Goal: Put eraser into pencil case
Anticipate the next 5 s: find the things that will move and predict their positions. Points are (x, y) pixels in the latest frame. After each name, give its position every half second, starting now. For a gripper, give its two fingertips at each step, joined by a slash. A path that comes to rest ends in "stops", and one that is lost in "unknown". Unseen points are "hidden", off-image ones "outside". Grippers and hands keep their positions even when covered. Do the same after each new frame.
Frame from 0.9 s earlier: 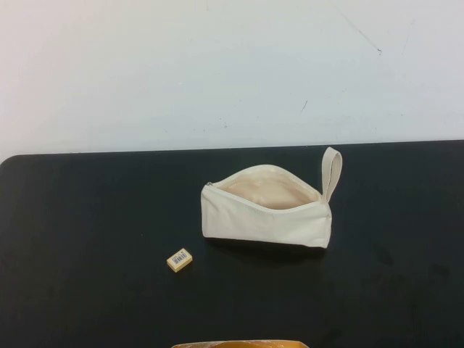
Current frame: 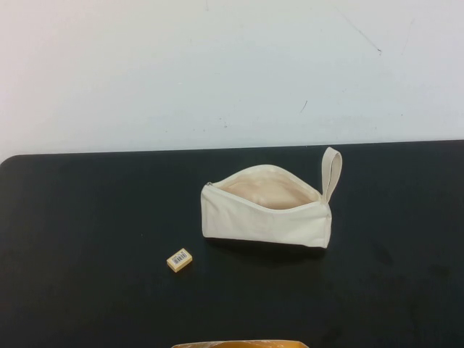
robot's left gripper: outside outside (18, 305)/(18, 305) (50, 258)/(50, 258) (117, 234)/(132, 239) (163, 243)/(193, 253) (186, 252)/(211, 267) (180, 253)/(200, 266) (179, 263)/(189, 269) (263, 154)/(275, 158) (260, 174)/(289, 180)

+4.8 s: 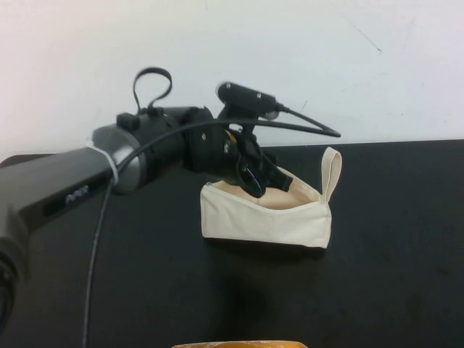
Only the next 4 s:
robot's left gripper: (265, 171)/(284, 175) (263, 155)/(266, 156) (189, 218)/(189, 218) (84, 296)/(85, 296) outside outside stops

